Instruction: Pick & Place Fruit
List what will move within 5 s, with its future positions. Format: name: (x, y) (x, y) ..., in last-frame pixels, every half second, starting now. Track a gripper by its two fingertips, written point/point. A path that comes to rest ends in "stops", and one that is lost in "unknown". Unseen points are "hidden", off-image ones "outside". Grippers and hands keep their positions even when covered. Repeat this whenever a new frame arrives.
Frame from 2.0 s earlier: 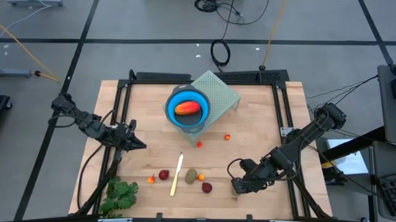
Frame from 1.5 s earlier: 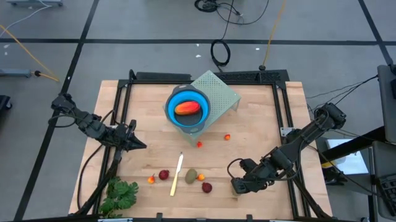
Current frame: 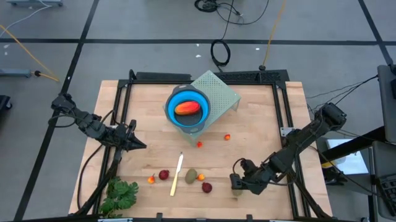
right gripper: (236, 183)/(236, 187) (236, 182)/(238, 189) (236, 182)/(238, 193) stops

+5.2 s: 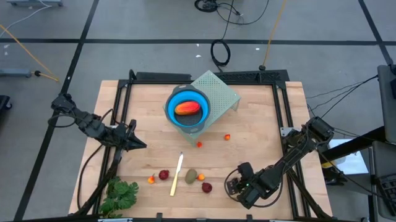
brown kiwi: (237, 189) (235, 187) (233, 186) (233, 186) (233, 185) (228, 177) (222, 160) (218, 146) (216, 137) (215, 133) (215, 137)
right gripper: (233, 182)/(239, 195) (230, 184)/(239, 194) (229, 186)/(238, 192) (230, 185)/(236, 193) (230, 184)/(235, 192) (228, 176)/(232, 184) (224, 157)/(223, 164) (222, 141)/(218, 149) (221, 132)/(217, 141) (220, 128)/(217, 139) (219, 132)/(217, 143)

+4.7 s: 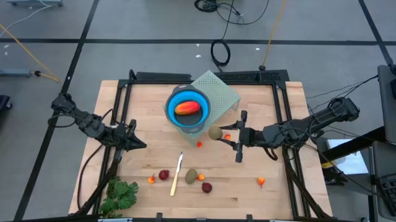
brown kiwi: (215, 133) (215, 140) (216, 150) (223, 167) (237, 180) (237, 170) (227, 147) (217, 124) (216, 116) (216, 109) (214, 104)
right gripper: (220, 128)/(217, 139) (219, 134)/(218, 146) (218, 144)/(220, 156) (224, 159)/(230, 170) (234, 171)/(245, 181) (235, 162)/(244, 172) (229, 140)/(232, 151) (223, 118)/(220, 131) (221, 111)/(218, 123) (220, 105)/(218, 115) (218, 100)/(215, 110)

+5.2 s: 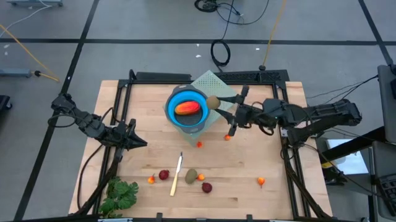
brown kiwi: (213, 102) (206, 107) (199, 112) (199, 112) (199, 114) stops
left gripper: (147, 144)/(147, 143) (148, 142)/(148, 141) (148, 141)/(148, 139) (150, 130)/(150, 128) (170, 131)/(169, 128) (183, 130)/(176, 117) (195, 128)/(189, 112) (204, 125)/(197, 106) (204, 123)/(198, 107) (203, 122)/(200, 110) (202, 123)/(199, 111)
right gripper: (217, 98)/(214, 109) (210, 102)/(209, 113) (202, 106)/(203, 117) (202, 106)/(202, 117) (202, 108)/(202, 119) (202, 110)/(202, 121) stops

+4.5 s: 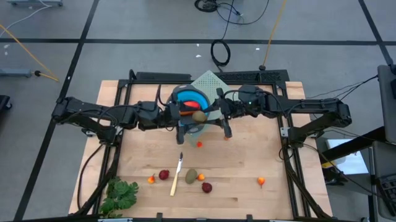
brown kiwi: (199, 117) (199, 117) (198, 117) (197, 118) (188, 113) (184, 111) (184, 112) stops
left gripper: (203, 122)/(200, 110) (202, 123)/(199, 111) (202, 123)/(199, 111) (201, 123)/(199, 111) (191, 117)/(188, 105) (186, 115)/(184, 103) (187, 116)/(185, 104) (189, 116)/(187, 105) stops
right gripper: (202, 111)/(202, 123) (202, 111)/(202, 123) (201, 111)/(202, 124) (200, 112)/(202, 124) (202, 114)/(204, 124) (205, 119)/(206, 123) (210, 122)/(211, 124) (219, 122)/(220, 124) (227, 121)/(227, 123) (234, 120)/(234, 122) (237, 120)/(237, 121)

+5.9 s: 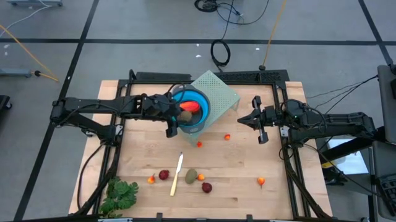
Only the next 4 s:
left gripper: (186, 122)/(185, 110) (178, 118)/(175, 105) (169, 113)/(166, 100) (160, 109)/(156, 96) (160, 115)/(156, 101) (167, 131)/(164, 118) (166, 149)/(165, 137) (164, 160)/(160, 151) (161, 170)/(157, 164)

